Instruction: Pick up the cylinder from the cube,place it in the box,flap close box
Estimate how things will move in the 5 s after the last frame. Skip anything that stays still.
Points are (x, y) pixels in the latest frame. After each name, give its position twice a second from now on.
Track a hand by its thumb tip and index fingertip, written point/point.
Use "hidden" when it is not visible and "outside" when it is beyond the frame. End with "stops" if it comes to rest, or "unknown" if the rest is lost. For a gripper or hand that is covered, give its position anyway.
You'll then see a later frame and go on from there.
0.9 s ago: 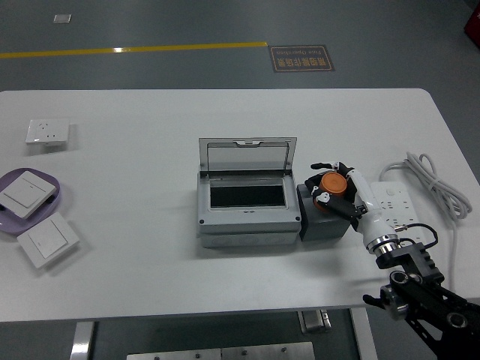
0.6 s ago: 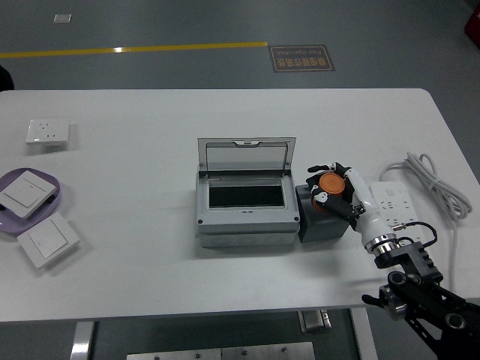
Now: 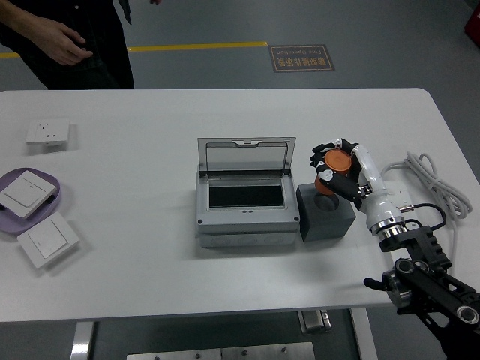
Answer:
orange cylinder: (332, 171) (246, 169) (246, 195) (253, 195) (252, 191) (253, 193) (253, 199) (241, 200) stops
transparent hinged box lid: (247, 155) (247, 155) (247, 155) (246, 155) (246, 155) (246, 155) (246, 155) (246, 155) (247, 155) (247, 165) (247, 190)
white and black robot hand: (318, 168)/(313, 151) (224, 174)/(215, 163) (222, 205)/(214, 195) (234, 207)/(225, 194) (233, 203)/(219, 182) (213, 209)/(211, 184) (197, 171)/(191, 140) (208, 136)/(205, 112) (242, 134)/(243, 119) (239, 165)/(237, 146) (233, 197)/(229, 180)
human hand on the left: (84, 41)/(91, 54) (170, 99)/(168, 125) (214, 131)/(193, 165) (218, 137)/(195, 173) (217, 137)/(196, 174) (217, 137)/(196, 175) (212, 135)/(196, 176) (212, 133)/(196, 177) (216, 136)/(196, 177) (217, 145)/(197, 178) (196, 130)/(176, 157)
human hand on the right: (151, 2)/(157, 2) (243, 80)/(257, 98) (271, 128)/(290, 161) (274, 137)/(293, 173) (274, 137)/(293, 173) (275, 137)/(293, 175) (295, 156)/(301, 195) (299, 183)/(303, 205) (277, 137)/(295, 178) (277, 142)/(295, 174) (287, 133)/(300, 154)

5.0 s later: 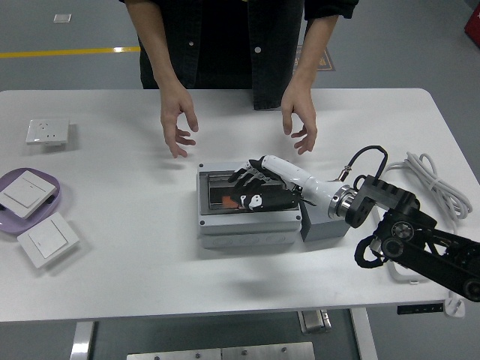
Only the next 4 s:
white and black robot hand: (233, 197)/(229, 180) (283, 140)/(281, 122) (365, 96)/(365, 84) (388, 117)/(389, 105) (377, 117)/(382, 99) (364, 82)/(367, 56) (374, 65)/(378, 42) (346, 110)/(344, 97) (347, 104)/(343, 94)
human hand on the left: (196, 130)/(176, 157) (9, 56)/(4, 59) outside outside outside outside outside outside outside
human hand on the right: (287, 133)/(300, 154) (145, 63)/(152, 73) outside outside outside outside outside outside outside

